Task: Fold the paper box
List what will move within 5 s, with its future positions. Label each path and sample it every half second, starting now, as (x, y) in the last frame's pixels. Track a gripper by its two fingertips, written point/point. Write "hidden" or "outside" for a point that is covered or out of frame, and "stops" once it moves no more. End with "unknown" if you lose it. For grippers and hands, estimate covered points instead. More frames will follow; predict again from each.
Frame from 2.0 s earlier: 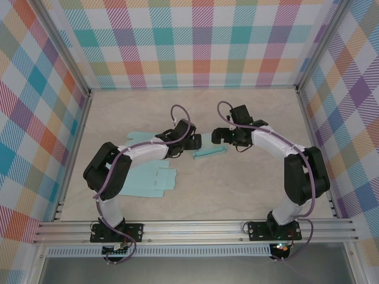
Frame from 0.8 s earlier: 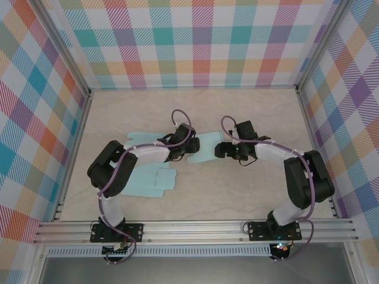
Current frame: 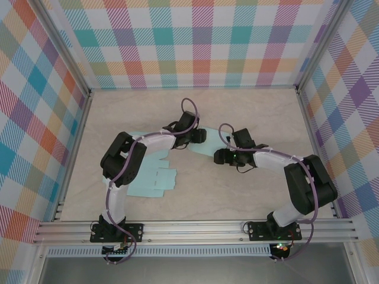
light blue paper box: (210, 143) (210, 143) (210, 144) (210, 144) (211, 143) (213, 141) (214, 140) (210, 148) (206, 157) (203, 160) (203, 160)
robot's left gripper: (192, 134)/(203, 135) (180, 131)/(197, 133) (142, 137)/(163, 132) (119, 151)/(139, 142) (115, 156)/(135, 146) (113, 157)/(133, 147) (114, 157)/(135, 147) (135, 147)/(157, 144) (161, 147)/(178, 150) (166, 147)/(181, 150) (169, 133)/(181, 138)
robot's right gripper: (216, 159)/(228, 160) (220, 156)/(233, 155) (206, 164)/(219, 154) (201, 162)/(210, 148) (199, 153)/(207, 141) (201, 148)/(206, 140) (203, 141)/(203, 140) (203, 135)/(203, 135) (202, 147)/(202, 147) (197, 148)/(200, 145) (195, 147)/(203, 141)

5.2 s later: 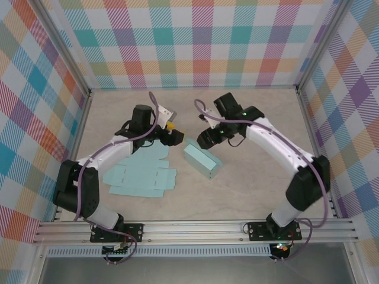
robot's left gripper: (174, 127)/(184, 134) (179, 134)/(183, 142) (184, 135)/(187, 143) (190, 140)/(191, 143) (190, 143)/(190, 143) (192, 142)/(192, 142) (189, 144)/(189, 144) (188, 143)/(188, 144) (185, 143)/(185, 143) (185, 142)/(185, 142) (188, 144)/(188, 144)
robot's right gripper: (200, 143)/(210, 137) (220, 157)/(231, 155) (216, 162)/(225, 160) (216, 163)/(223, 162) (219, 161)/(223, 160) (220, 155)/(226, 154) (219, 147)/(230, 145) (220, 146)/(229, 144) (219, 151)/(227, 150) (221, 150)/(223, 150) (223, 145)/(224, 145)

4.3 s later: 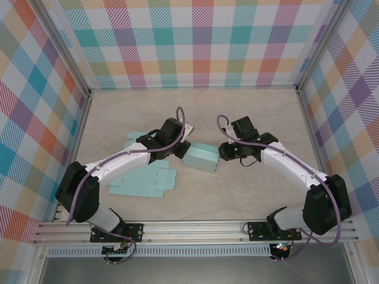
light blue paper box: (202, 157) (204, 154) (205, 151) (206, 151) (206, 151) (207, 155) (209, 157) (210, 152) (211, 146) (212, 144) (214, 146)
robot's left gripper: (185, 144)/(185, 144) (187, 144)/(187, 145) (187, 144)/(188, 144) (188, 143)/(189, 144) (189, 143)/(189, 143) (190, 144)/(191, 144) (191, 146)/(191, 146) (192, 145)/(192, 145) (195, 133)/(195, 133) (196, 134)/(196, 134) (197, 136)/(197, 136)
robot's right gripper: (221, 153)/(224, 152) (222, 147)/(223, 147) (222, 143)/(222, 143) (223, 143)/(223, 143) (223, 142)/(223, 142) (224, 144)/(224, 144) (224, 147)/(225, 147) (225, 145)/(225, 145) (227, 134)/(227, 134) (228, 136)/(228, 136) (223, 142)/(230, 141)

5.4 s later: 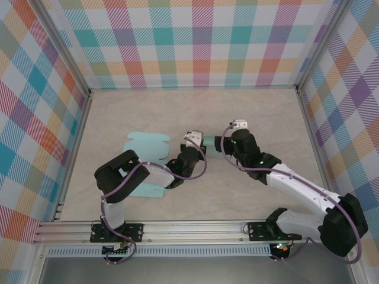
robot's left gripper: (199, 137)/(199, 137) (200, 136)/(200, 137) (201, 137)/(201, 137) (200, 138)/(202, 138) (194, 141)/(206, 146) (194, 147)/(212, 158) (190, 131)/(208, 131) (191, 145)/(206, 142) (195, 148)/(205, 145) (198, 146)/(202, 145) (198, 145)/(201, 144)
robot's right gripper: (219, 137)/(236, 135) (227, 128)/(246, 132) (229, 136)/(245, 142) (229, 136)/(243, 142) (230, 134)/(243, 140) (230, 133)/(242, 139) (230, 134)/(242, 139) (229, 134)/(242, 140) (229, 135)/(242, 140) (229, 139)/(241, 144) (221, 143)/(237, 146)

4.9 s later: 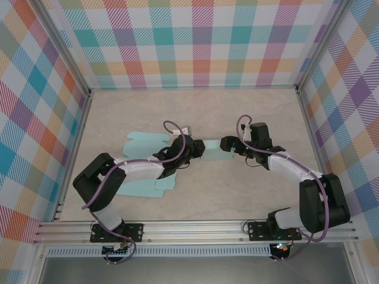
light blue paper box: (217, 150) (217, 149) (217, 149) (217, 149) (216, 149) (216, 149) (216, 150) (216, 150) hidden (230, 129) (231, 129)
robot's left gripper: (198, 145)/(202, 144) (197, 145)/(201, 144) (197, 145)/(200, 144) (197, 144)/(200, 143) (192, 146)/(201, 145) (189, 133)/(209, 139) (207, 134)/(217, 149) (209, 140)/(214, 150) (214, 131)/(217, 139) (230, 126)/(231, 136) (231, 133)/(231, 152)
robot's right gripper: (222, 143)/(238, 146) (225, 145)/(235, 147) (232, 142)/(241, 146) (232, 140)/(236, 142) (232, 139)/(236, 142) (231, 134)/(244, 141) (247, 133)/(265, 139) (254, 140)/(273, 146) (256, 141)/(275, 146) (269, 138)/(288, 146) (268, 139)/(288, 148)

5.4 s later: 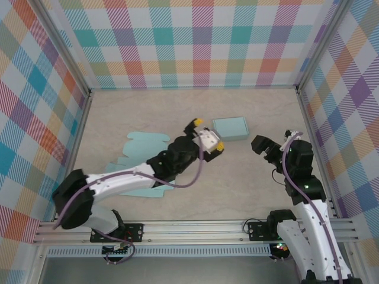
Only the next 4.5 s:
flat light blue box blank: (142, 166) (142, 166) (142, 166) (142, 166) (151, 158) (161, 150) (171, 142) (183, 133) (178, 135) (175, 134)
robot's left gripper: (203, 122)/(219, 141) (124, 155)/(145, 145) (114, 178)/(131, 164) (117, 183)/(133, 170) (126, 184)/(140, 175) (137, 175)/(155, 167) (143, 158)/(161, 148) (154, 169)/(166, 156) (164, 165)/(170, 156) (164, 155)/(165, 155)
robot's right gripper: (256, 138)/(272, 147) (207, 158)/(223, 162) (179, 176)/(191, 178) (169, 175)/(176, 177) (165, 175)/(171, 177) (175, 173)/(175, 173) (196, 158)/(196, 158) (197, 151)/(197, 151) (193, 152)/(193, 153) (191, 155)/(191, 155)

